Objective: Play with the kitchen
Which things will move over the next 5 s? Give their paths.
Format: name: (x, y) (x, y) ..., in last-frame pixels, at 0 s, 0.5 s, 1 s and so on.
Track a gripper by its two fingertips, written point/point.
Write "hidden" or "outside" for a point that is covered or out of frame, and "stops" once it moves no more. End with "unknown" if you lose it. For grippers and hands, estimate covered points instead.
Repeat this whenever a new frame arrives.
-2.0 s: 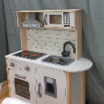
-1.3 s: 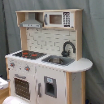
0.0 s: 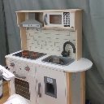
white robot gripper: (7, 67)/(15, 73) (6, 65)/(13, 71) (4, 64)/(11, 71) (3, 63)/(9, 71) (2, 63)/(8, 72) (4, 63)/(9, 72) (7, 62)/(12, 72) (9, 62)/(13, 71) (11, 61)/(14, 70) (11, 61)/(14, 68) (11, 63)/(13, 66)

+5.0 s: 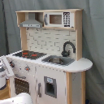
white robot gripper: (11, 63)/(13, 66) (11, 63)/(14, 66) (11, 63)/(14, 66) (11, 63)/(14, 66) (10, 64)/(14, 65) (10, 64)/(14, 65) (10, 65)/(15, 64) (9, 65)/(16, 64) (9, 64)/(16, 65) (9, 64)/(17, 67) (6, 64)/(13, 68)

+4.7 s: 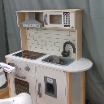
white robot gripper: (9, 64)/(17, 67) (4, 64)/(11, 68) (1, 66)/(7, 70) (0, 68)/(4, 72) (0, 69)/(2, 73) (0, 68)/(1, 74) (0, 68)/(1, 75) (0, 68)/(2, 76) (1, 67)/(4, 77) (2, 67)/(6, 78) (2, 67)/(7, 78)

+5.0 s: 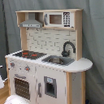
white robot gripper: (2, 67)/(7, 78) (6, 64)/(11, 75) (10, 61)/(15, 71) (13, 55)/(18, 67) (16, 50)/(21, 62) (19, 45)/(24, 57) (24, 40)/(28, 53) (26, 38)/(27, 51) (27, 37)/(27, 49) (29, 36)/(27, 47) (30, 36)/(26, 47)

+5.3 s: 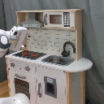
white robot gripper: (30, 36)/(26, 46) (30, 37)/(25, 46) (31, 37)/(25, 46) (32, 38)/(25, 46) (33, 38)/(25, 45) (35, 39)/(26, 45) (37, 39)/(27, 45) (40, 40)/(30, 46) (44, 41)/(34, 47) (49, 43)/(39, 48) (53, 45)/(43, 51)

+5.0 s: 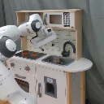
small steel pot: (56, 61) (56, 61) (56, 61) (56, 61) (56, 61) (56, 61) (56, 61) (52, 55) (47, 48) (40, 47) (33, 46)
white robot gripper: (53, 45)/(43, 51) (56, 48)/(46, 53) (58, 51)/(48, 55) (57, 53)/(48, 57) (54, 54)/(44, 58) (55, 59)/(47, 61) (50, 62)/(52, 61) (45, 55)/(47, 55) (40, 49)/(42, 48) (34, 48)/(35, 48) (27, 48)/(29, 47)

